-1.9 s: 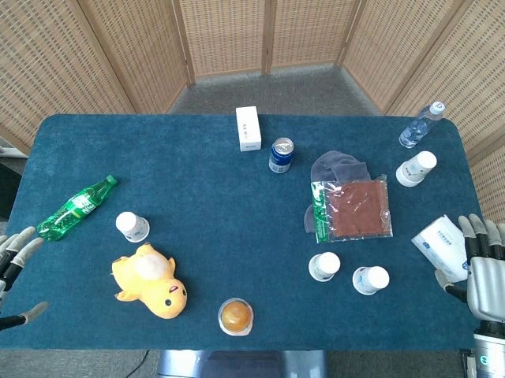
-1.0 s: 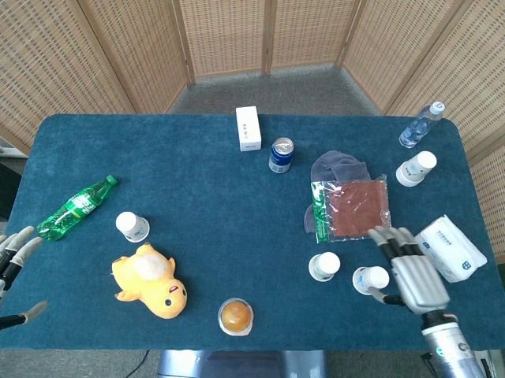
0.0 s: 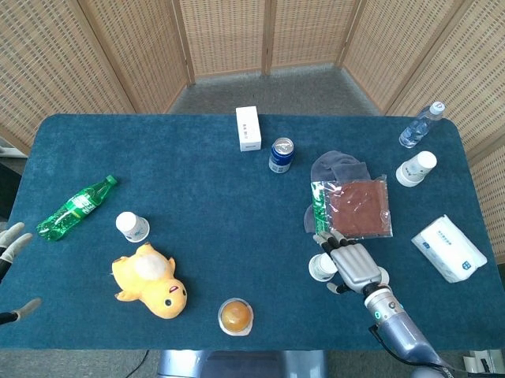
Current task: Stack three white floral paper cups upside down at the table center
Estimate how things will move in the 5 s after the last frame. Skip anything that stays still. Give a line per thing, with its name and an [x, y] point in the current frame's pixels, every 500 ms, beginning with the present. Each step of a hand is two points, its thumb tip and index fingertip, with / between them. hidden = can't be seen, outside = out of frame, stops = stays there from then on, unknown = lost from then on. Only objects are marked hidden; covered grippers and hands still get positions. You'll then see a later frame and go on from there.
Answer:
white floral paper cup: [324, 266] [324, 266] [323, 268] [312, 266] [284, 254] [256, 242] [247, 233] [245, 228] stops
left robot hand: [40, 300]/[32, 235] [41, 299]/[33, 234] [42, 298]/[35, 233] [44, 297]/[37, 233] [45, 298]/[39, 234] [43, 297]/[35, 233] [43, 298]/[36, 233] [43, 298]/[36, 233] [44, 298]/[37, 233] [51, 301]/[47, 236] [60, 304]/[59, 241]
right robot hand: [327, 283]/[314, 236] [327, 282]/[313, 238] [324, 280]/[316, 249] [313, 276]/[306, 250] [285, 265]/[276, 238] [258, 253]/[247, 227] [248, 244]/[237, 218] [247, 240]/[236, 213] [249, 235]/[230, 197] [271, 224]/[254, 184] [318, 223]/[306, 180]

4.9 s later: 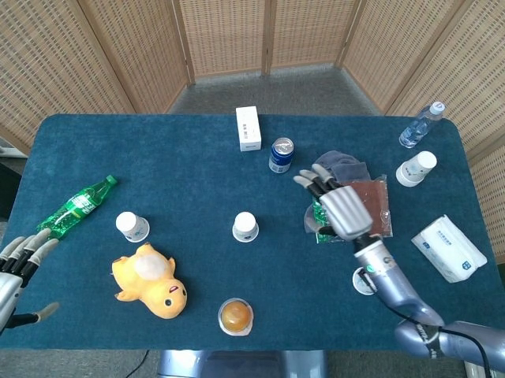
white floral paper cup: [133, 227] [133, 227] [133, 227] [133, 227] [133, 227] [133, 227] [133, 227] [133, 227] [134, 226] [136, 221] [159, 215]
left robot hand: [58, 304]/[58, 240] [66, 305]/[66, 242] [69, 303]/[70, 240] [69, 290]/[69, 229] [77, 267]/[78, 207] [90, 245]/[97, 188] [108, 244]/[120, 193] [122, 242]/[134, 194] [128, 238]/[135, 201] [131, 232]/[134, 202] [153, 226]/[159, 194]
right robot hand: [308, 220]/[294, 178] [360, 233]/[354, 190] [400, 243]/[403, 199] [418, 247]/[425, 202] [424, 246]/[437, 199] [428, 244]/[444, 194] [427, 243]/[445, 194] [427, 243]/[445, 193] [426, 243]/[445, 193] [425, 243]/[443, 194] [424, 244]/[441, 195]

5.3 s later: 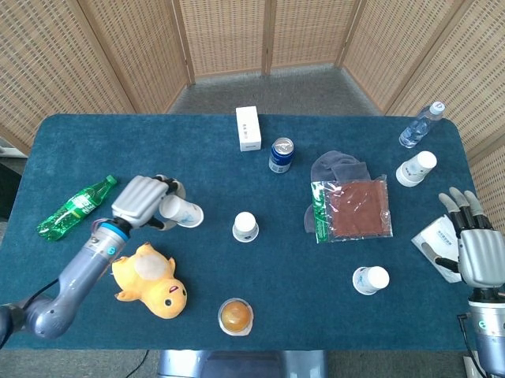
white floral paper cup: [181, 211] [226, 218] [236, 217] [240, 218] [241, 219] [245, 224] stops
left robot hand: [175, 223]/[182, 189] [219, 228]/[230, 195] [229, 228]/[241, 194] [233, 228]/[245, 195] [234, 228]/[248, 193] [230, 228]/[249, 182] [197, 227]/[216, 174] [129, 242]/[143, 183] [87, 270]/[92, 207] [75, 278]/[75, 215] [73, 280]/[73, 217]
right robot hand: [423, 244]/[440, 195] [423, 244]/[440, 194] [425, 243]/[442, 194] [424, 243]/[440, 194] [424, 243]/[442, 194] [425, 243]/[443, 193] [421, 246]/[436, 197] [408, 258]/[415, 208] [385, 280]/[379, 230] [376, 296]/[362, 247] [372, 299]/[358, 255]

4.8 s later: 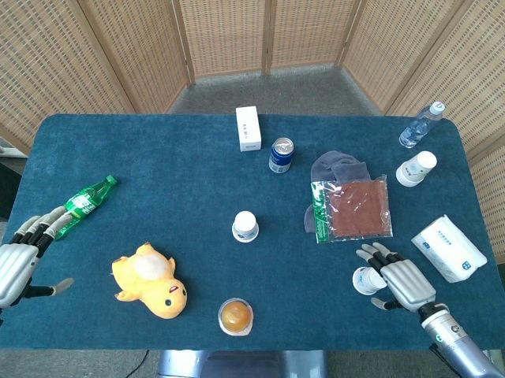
white floral paper cup: [370, 280] [370, 280] [370, 280] [366, 278] [338, 255] [305, 237] [275, 225] [253, 220] [246, 220] [245, 220] [245, 224]
right robot hand: [372, 299]/[357, 252] [372, 298]/[360, 258] [370, 293]/[362, 267] [366, 290]/[359, 269] [339, 268]/[330, 246] [306, 249]/[296, 227] [276, 235]/[265, 213] [256, 230]/[242, 206] [248, 230]/[233, 206] [246, 230]/[231, 206] [247, 229]/[226, 196]

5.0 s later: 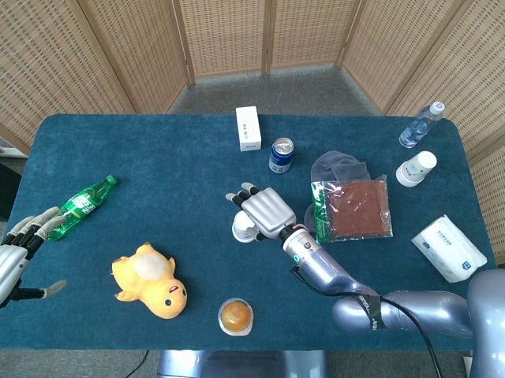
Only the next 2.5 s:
left robot hand: [65, 282]/[65, 218] [69, 284]/[68, 220] [75, 288]/[77, 225] [77, 287]/[78, 226] [71, 282]/[67, 222] [65, 279]/[58, 219]
right robot hand: [247, 229]/[226, 196] [289, 221]/[272, 184] [339, 227]/[327, 186] [386, 240]/[383, 196] [415, 252]/[420, 205] [423, 250]/[432, 203]

